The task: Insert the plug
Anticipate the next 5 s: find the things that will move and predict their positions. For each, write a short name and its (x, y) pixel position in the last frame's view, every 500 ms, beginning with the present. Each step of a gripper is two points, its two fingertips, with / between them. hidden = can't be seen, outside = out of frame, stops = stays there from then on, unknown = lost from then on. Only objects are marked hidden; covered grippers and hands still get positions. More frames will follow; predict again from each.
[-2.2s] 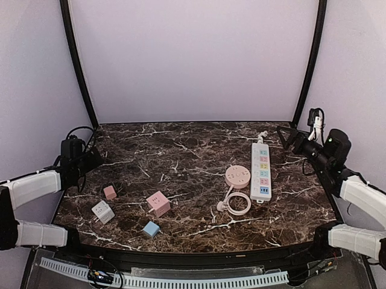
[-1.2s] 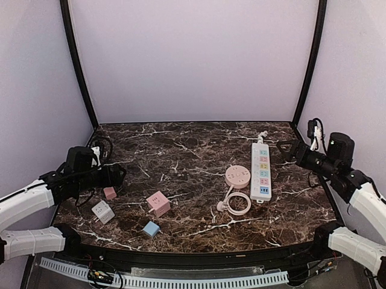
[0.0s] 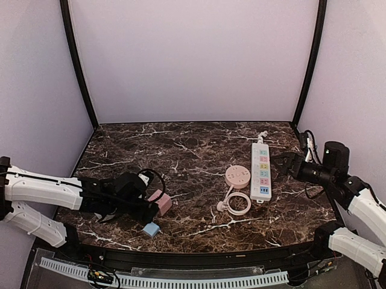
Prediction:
pink cube socket adapter: (160, 203) (160, 202) (161, 202) (165, 198) (170, 188) (171, 181) (176, 178) (183, 180) (189, 185) (194, 189) (198, 189)
left gripper: (158, 205)/(150, 222) (163, 202)/(155, 222) (167, 197)/(159, 218) (169, 189)/(163, 211) (172, 175)/(169, 199) (168, 164)/(171, 191) (169, 162)/(175, 188) (175, 165)/(181, 191) (180, 171)/(187, 196) (184, 174)/(191, 200) (189, 174)/(195, 200)
right gripper: (270, 158)/(283, 173) (270, 161)/(282, 175) (269, 162)/(282, 176) (265, 162)/(279, 174) (257, 160)/(270, 171) (241, 164)/(253, 173) (229, 170)/(241, 177) (221, 177)/(233, 183) (211, 181)/(222, 187) (199, 183)/(209, 185) (194, 186)/(205, 182)

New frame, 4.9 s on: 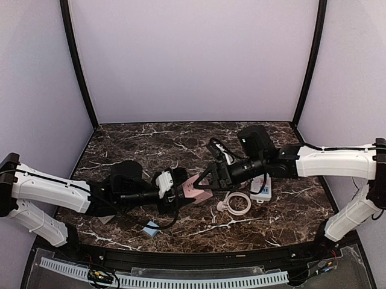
pink cube socket adapter: (197, 190) (202, 188) (207, 184) (219, 173) (253, 151) (274, 143) (275, 148) (272, 152) (271, 155) (270, 156) (266, 161)
long white power strip: (261, 172) (261, 172) (261, 172) (261, 172) (261, 172) (261, 172) (261, 172) (261, 172) (261, 171) (258, 172) (251, 179)
round pink socket with cord: (236, 187) (236, 187) (236, 187) (236, 187) (236, 187) (236, 187) (236, 187) (236, 187) (236, 187) (232, 187) (217, 189)
left gripper: (188, 174)/(195, 200) (195, 174)/(200, 198) (196, 169)/(202, 197) (202, 160)/(209, 194) (227, 158)/(234, 191) (247, 163)/(255, 193) (247, 183)/(273, 194) (246, 187)/(273, 195) (247, 189)/(272, 195) (243, 191)/(266, 197) (228, 198)/(248, 209)
right gripper: (194, 185)/(204, 182) (195, 188)/(206, 180) (199, 186)/(209, 177) (212, 176)/(221, 167) (245, 152)/(252, 146) (265, 144)/(273, 140) (266, 148)/(273, 144) (263, 153)/(271, 148) (262, 156)/(270, 151) (260, 158)/(269, 153) (258, 162)/(265, 157)

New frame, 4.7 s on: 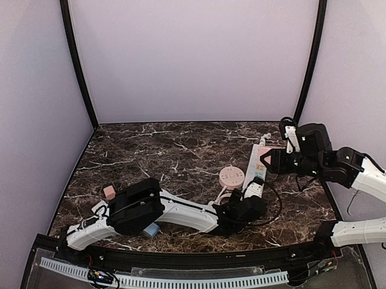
pink cube socket adapter: (269, 157) (264, 163) (256, 172) (249, 184) (253, 191) (255, 194) stops
long white power strip: (256, 172) (248, 182) (245, 198) (246, 206) (245, 208) stops
round pink socket with cord: (229, 187) (211, 190) stops
left gripper: (239, 193)/(262, 199) (223, 200)/(241, 214) (217, 211)/(228, 228) (217, 217)/(225, 236) (216, 215)/(222, 238) (219, 187)/(224, 218) (210, 179)/(218, 211) (206, 175)/(214, 207) stops
right gripper: (260, 158)/(268, 154) (256, 164)/(263, 158) (249, 176)/(256, 167) (244, 188)/(250, 179) (248, 194)/(256, 185) (251, 199)/(259, 188) (250, 201)/(261, 191) stops

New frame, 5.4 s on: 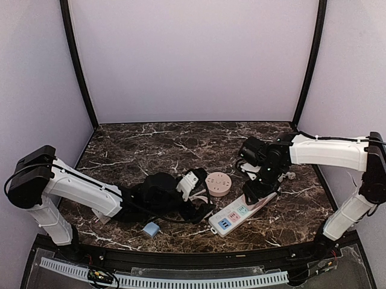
right gripper: (249, 204)/(260, 193) (249, 204)/(260, 193) (249, 204)/(260, 193) (248, 205)/(259, 193) (248, 206)/(259, 194) (248, 206)/(258, 194) (247, 206)/(258, 194) (247, 206)/(258, 195) (247, 205)/(260, 195) (244, 200)/(260, 191) (240, 189)/(255, 187)

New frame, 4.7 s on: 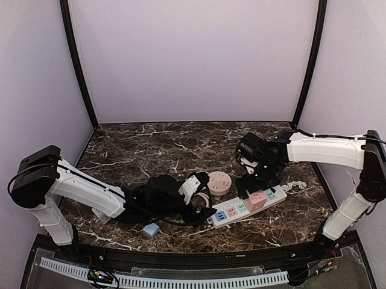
white cube socket adapter: (103, 212) (103, 212) hidden hidden hidden (103, 212) (103, 212) (103, 212) (103, 212) hidden (127, 209)
left gripper: (209, 178)/(216, 210) (197, 177)/(203, 210) (175, 191)/(178, 223) (153, 196)/(156, 229) (138, 198)/(141, 227) (113, 199)/(114, 216) (106, 195)/(110, 213) (111, 195)/(114, 218) (115, 194)/(115, 217) (121, 194)/(116, 215) (127, 198)/(125, 214)
right gripper: (242, 198)/(259, 190) (238, 182)/(251, 185) (226, 182)/(239, 190) (219, 193)/(234, 205) (217, 203)/(233, 217) (212, 211)/(230, 226) (213, 215)/(232, 231) (220, 211)/(241, 228) (222, 212)/(244, 230) (222, 216)/(244, 233) (223, 218)/(246, 235)

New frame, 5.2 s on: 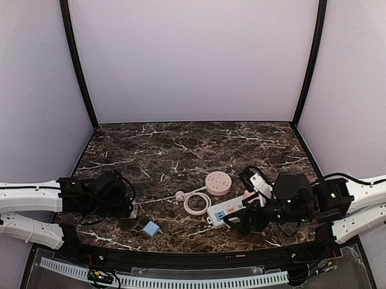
white cube socket adapter: (127, 209) (150, 204) (169, 199) (175, 193) (173, 187) (171, 186) (169, 186) (167, 185) (167, 186) (168, 187) (173, 188)
left gripper: (130, 200)/(130, 214) (149, 197)/(152, 206) (165, 192)/(170, 200) (171, 187)/(176, 193) (169, 179)/(174, 186) (166, 179)/(172, 185) (164, 178)/(169, 184) (163, 178)/(169, 183) (163, 177)/(169, 183) (163, 173)/(171, 182) (161, 172)/(168, 181)
right gripper: (224, 219)/(247, 235) (220, 217)/(244, 235) (207, 213)/(232, 231) (200, 210)/(225, 226) (188, 196)/(211, 210) (176, 197)/(195, 195) (168, 197)/(181, 184) (166, 194)/(175, 181) (167, 192)/(172, 180) (168, 194)/(172, 181) (173, 195)/(177, 182)

